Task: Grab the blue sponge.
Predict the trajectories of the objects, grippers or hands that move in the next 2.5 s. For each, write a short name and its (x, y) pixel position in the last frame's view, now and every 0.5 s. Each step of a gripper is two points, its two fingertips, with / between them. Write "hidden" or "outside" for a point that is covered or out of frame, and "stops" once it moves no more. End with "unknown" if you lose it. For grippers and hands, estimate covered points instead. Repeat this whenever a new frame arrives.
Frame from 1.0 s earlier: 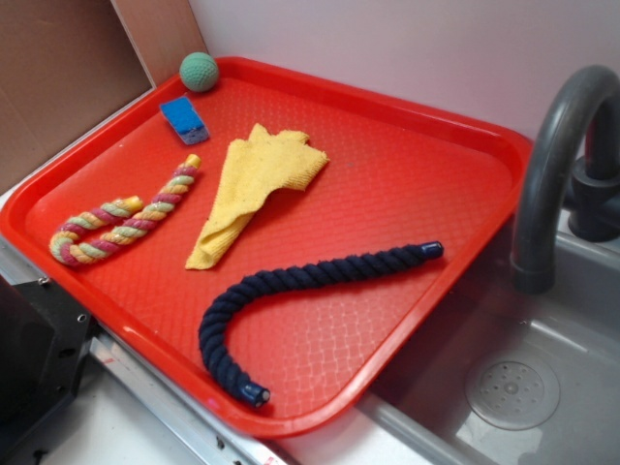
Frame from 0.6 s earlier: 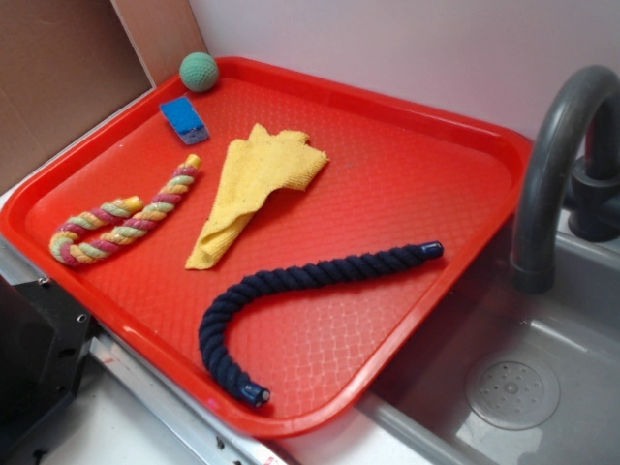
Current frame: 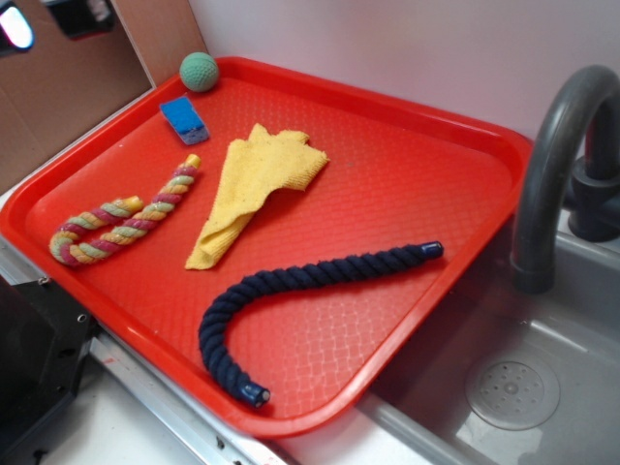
blue sponge: (184, 120) (184, 120) (184, 120) (181, 114) (164, 86) (147, 58)
robot's right gripper: (43, 57)/(108, 42) (100, 95)/(159, 65) (152, 129)/(202, 96) (177, 141)/(216, 117) (171, 137)/(208, 122) (141, 77)/(186, 70)

